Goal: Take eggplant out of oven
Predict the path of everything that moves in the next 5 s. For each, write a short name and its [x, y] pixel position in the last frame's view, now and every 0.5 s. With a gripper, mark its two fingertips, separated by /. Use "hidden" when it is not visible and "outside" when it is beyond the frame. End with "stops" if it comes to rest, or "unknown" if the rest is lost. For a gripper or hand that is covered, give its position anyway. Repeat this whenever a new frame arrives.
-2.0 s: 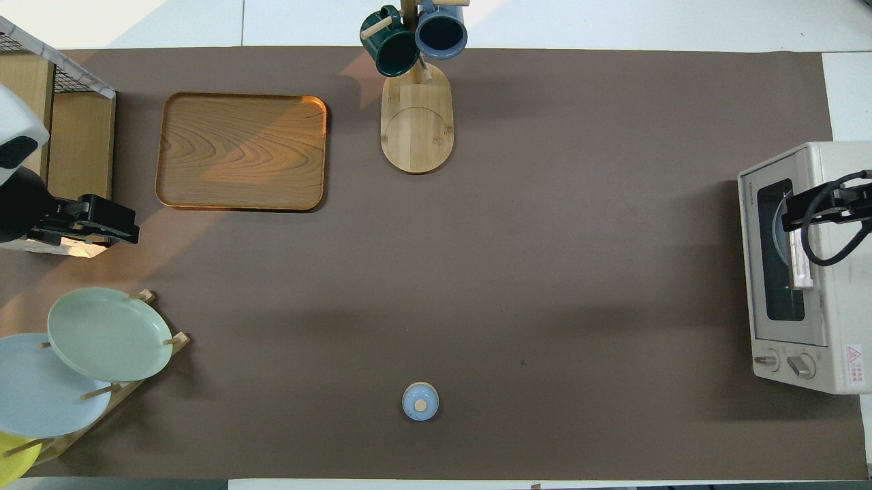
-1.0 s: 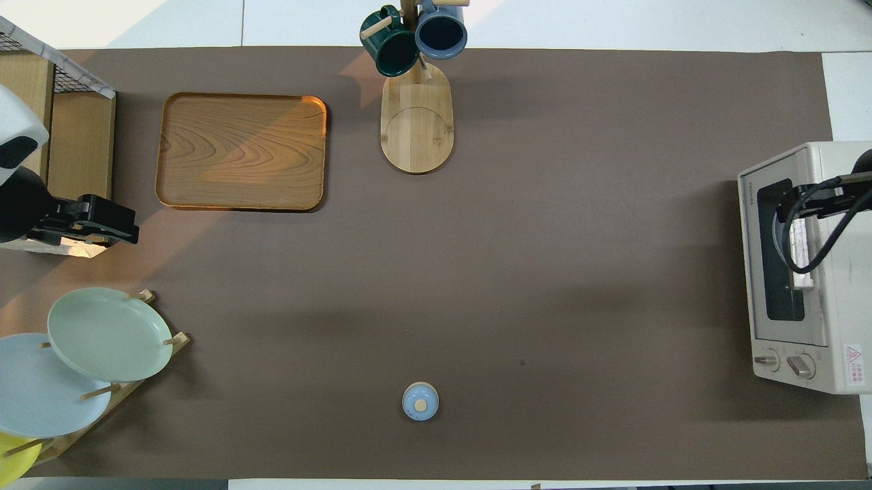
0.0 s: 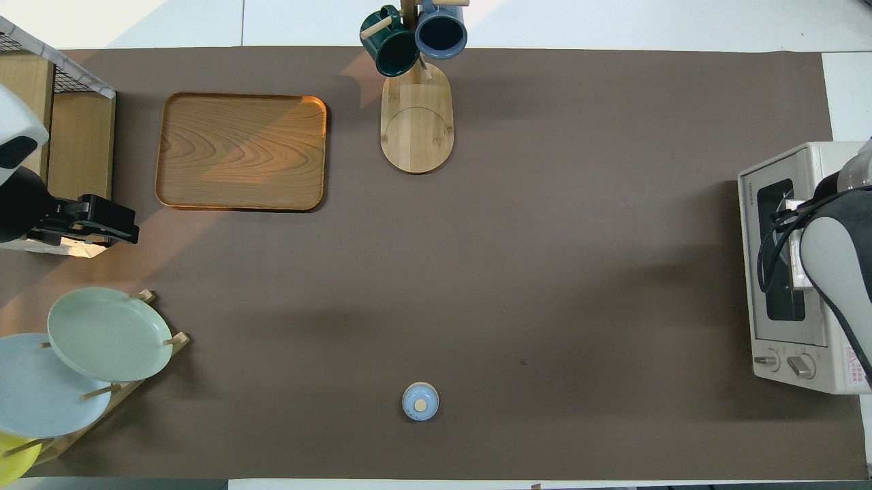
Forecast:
toaster oven door: [783, 250] [781, 251] [746, 252] [717, 253] [707, 256] stops
light blue plate: [822, 237] [822, 237] hidden hidden [822, 237] hidden hidden [745, 222] [737, 216] hidden [431, 241]
dark purple eggplant: hidden hidden hidden hidden hidden hidden hidden [751, 217] [747, 208] hidden [458, 241]
robot's left gripper: [129, 233]/[56, 236] [129, 233]/[56, 236] [129, 233]/[56, 236] [129, 233]/[56, 236] [129, 233]/[56, 236] [129, 233]/[56, 236] [129, 233]/[56, 236] [126, 232]/[53, 235] [125, 232]/[51, 235] [114, 224]/[41, 229] [97, 210]/[24, 218]
robot's right gripper: [785, 224]/[785, 224] [781, 224]/[780, 224] [710, 226]/[709, 226] [661, 228]/[660, 228] [628, 229]/[628, 229] [683, 215]/[664, 217] [717, 224]/[679, 232] [699, 239]/[697, 240] [589, 222]/[588, 223] [424, 245]/[423, 245] [385, 247]/[382, 247]

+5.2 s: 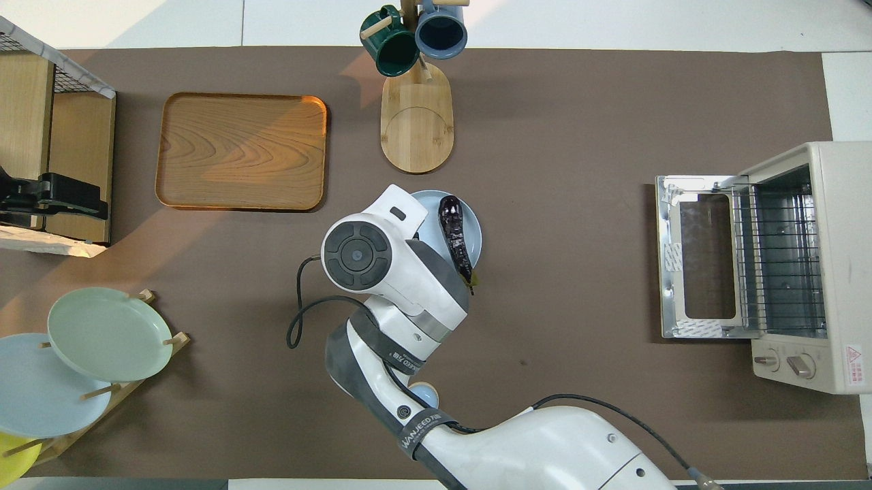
toaster oven door: [706, 256] [706, 256] [706, 256] [706, 256] [706, 256] [708, 255] [726, 253] [772, 250] [782, 250] stops
dark purple eggplant: [458, 241] [450, 243] [448, 244] [448, 244] [448, 244] [448, 244] [445, 242] [410, 219] [328, 177] [251, 152] [227, 145]
robot's left gripper: [99, 210]/[26, 217] [120, 209]/[49, 214] [296, 214]/[235, 213] [434, 245]/[382, 237] [468, 261]/[421, 250] [463, 257]/[425, 248] [450, 253]/[435, 250] [419, 226]/[404, 225] [282, 171]/[266, 173] [219, 162]/[205, 164] [234, 155]/[221, 156]
robot's right gripper: [387, 237]/[371, 239] [472, 202]/[462, 204] [598, 229]/[596, 229] [623, 246]/[620, 246] [639, 247]/[637, 247] [651, 245]/[649, 246] [714, 237]/[711, 238] [774, 242]/[770, 243] [805, 257]/[775, 264] [818, 247]/[753, 251] [822, 237]/[756, 240]

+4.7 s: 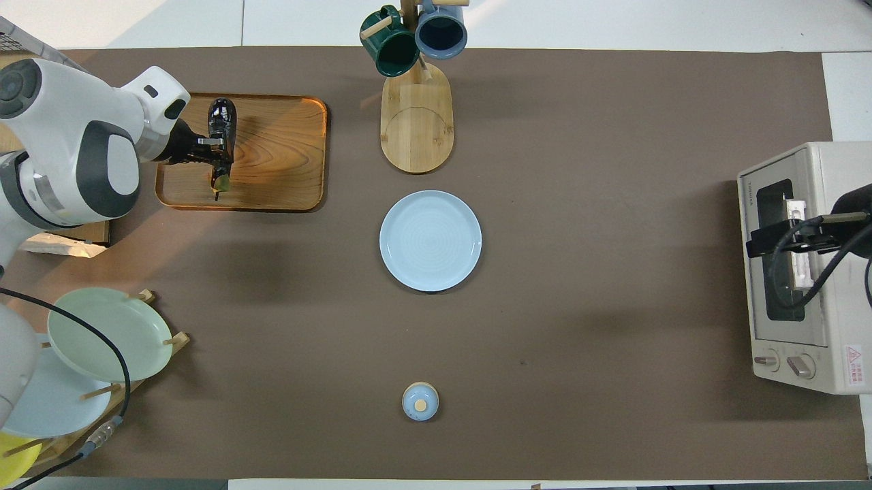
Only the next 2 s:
robot's left gripper: [228, 155]/[214, 156] [237, 154]/[217, 156] [226, 144]/[180, 147] [133, 157]/[72, 162] [98, 223]/[23, 232]
robot's right gripper: [817, 246]/[752, 249] [820, 231]/[754, 236] [818, 226]/[752, 230] [821, 230]/[755, 234] [835, 225]/[767, 229]

